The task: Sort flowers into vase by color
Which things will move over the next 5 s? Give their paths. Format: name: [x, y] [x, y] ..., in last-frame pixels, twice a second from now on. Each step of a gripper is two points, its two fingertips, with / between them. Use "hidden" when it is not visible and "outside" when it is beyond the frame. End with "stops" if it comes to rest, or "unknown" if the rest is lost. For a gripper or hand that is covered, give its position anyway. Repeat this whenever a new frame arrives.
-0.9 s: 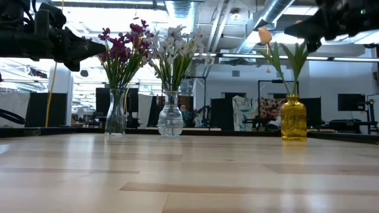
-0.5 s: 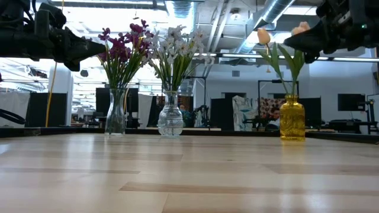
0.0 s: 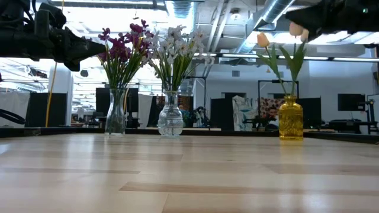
robot's left gripper: [105, 49]/[105, 49] [105, 49]/[105, 49] [105, 49]/[105, 49] [105, 49]/[105, 49] [104, 49]/[104, 49] [100, 61]/[100, 61] [100, 61]/[100, 61] [101, 62]/[101, 62] [101, 62]/[101, 62] [100, 53]/[100, 53] [100, 54]/[100, 54]
robot's right gripper: [285, 18]/[285, 18] [287, 27]/[287, 27] [286, 57]/[286, 57] [285, 70]/[285, 70] [285, 75]/[285, 75] [286, 76]/[286, 76] [294, 60]/[294, 60] [294, 63]/[293, 64] stops

